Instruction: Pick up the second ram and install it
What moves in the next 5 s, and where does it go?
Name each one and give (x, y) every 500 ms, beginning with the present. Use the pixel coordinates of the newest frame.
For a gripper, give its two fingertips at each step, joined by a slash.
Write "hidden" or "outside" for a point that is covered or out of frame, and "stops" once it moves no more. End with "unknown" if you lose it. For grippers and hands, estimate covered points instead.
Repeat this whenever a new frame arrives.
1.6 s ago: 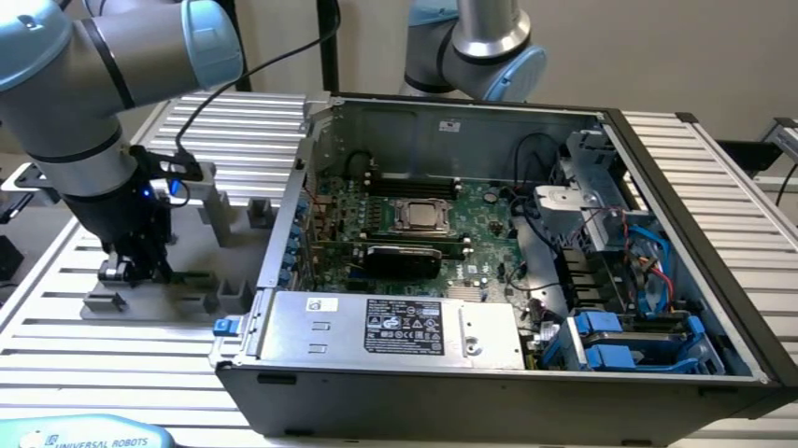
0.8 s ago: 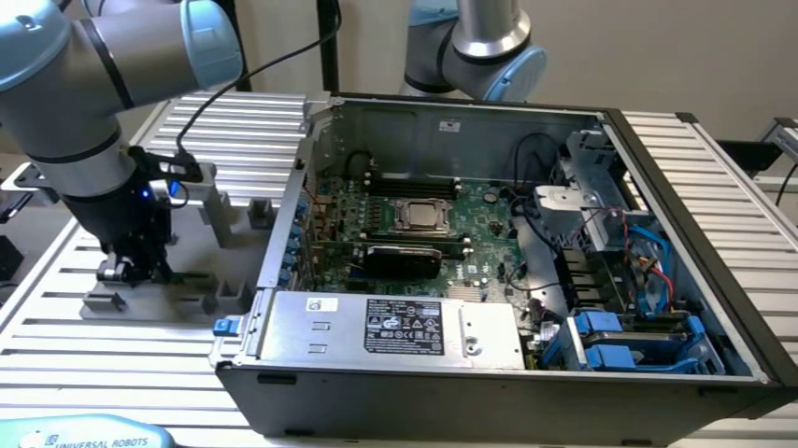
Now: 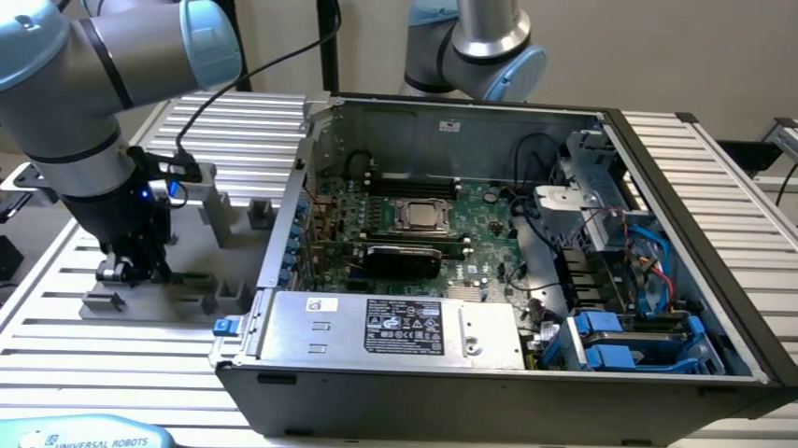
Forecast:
green RAM stick: (157, 277) (152, 268) (147, 259) (142, 249) (138, 239) (142, 225) (148, 211) (157, 196) (173, 185) (194, 176) (215, 168)
gripper: (162, 277)/(160, 279) (158, 272)/(157, 274) (152, 262)/(151, 264) (146, 250)/(145, 252) (142, 238)/(141, 240) (145, 225)/(144, 227) (154, 211)/(152, 213) (163, 195)/(162, 198) (178, 179)/(176, 182) (196, 168)/(195, 170) (217, 161)/(216, 163)

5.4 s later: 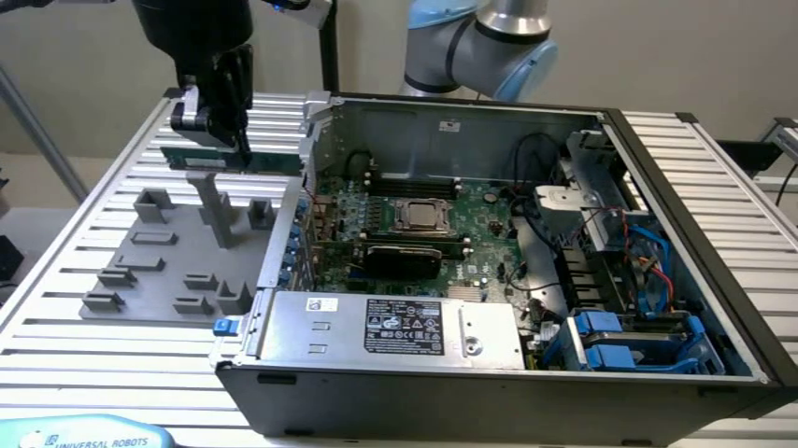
green RAM stick: (232, 161) (251, 161) (278, 161) (303, 161) (325, 162) (345, 163) (372, 165) (393, 167) (408, 167) (417, 164) (425, 161)
gripper: (236, 160)/(235, 162) (260, 159)/(259, 162) (283, 160)/(282, 162) (306, 160)/(305, 162) (329, 160)/(329, 163) (352, 161)/(351, 164) (374, 164)/(374, 167) (396, 167)/(396, 169) (416, 167)/(416, 169) (427, 164)/(427, 166) (432, 160)/(432, 162)

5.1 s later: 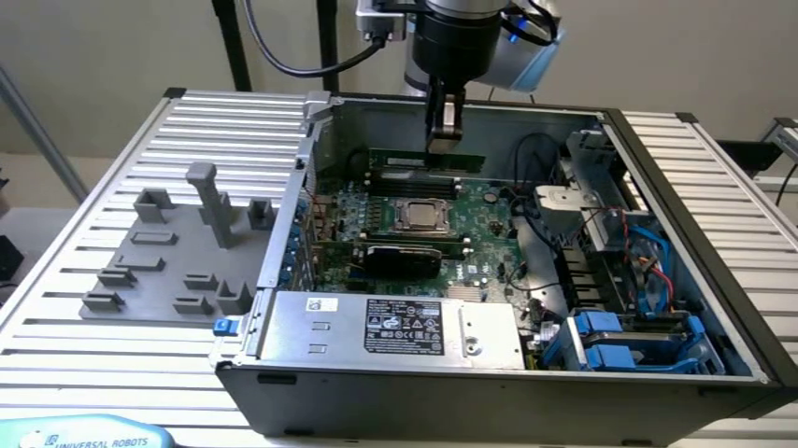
green RAM stick: (426, 161) (428, 161) (428, 161) (428, 161) (424, 163) (420, 166) (417, 170) (414, 175) (413, 182) (413, 188) (414, 193)
gripper: (432, 159)/(432, 161) (433, 159)/(433, 160) (433, 159)/(433, 160) (433, 159)/(433, 160) (433, 159)/(433, 160) (429, 162)/(429, 164) (422, 168)/(422, 169) (420, 173)/(420, 175) (419, 179)/(419, 181) (418, 185)/(418, 187) (418, 191)/(418, 193)

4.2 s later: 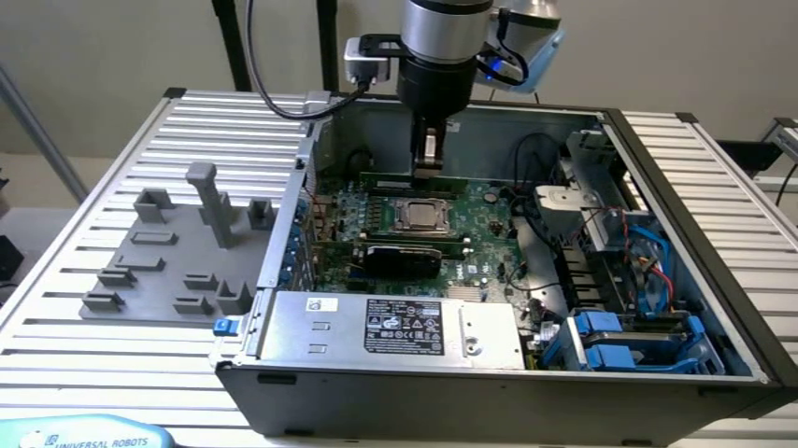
green RAM stick: (413, 184) (414, 190) (414, 196) (415, 202) (416, 208) (416, 213) (416, 219) (416, 225) (416, 229) stops
gripper: (419, 182)/(419, 184) (418, 187)/(418, 189) (419, 193)/(419, 195) (420, 199)/(420, 201) (421, 205)/(421, 207) (421, 211)/(421, 213) (422, 217)/(422, 219) (422, 222)/(422, 224) (422, 226)/(422, 228) stops

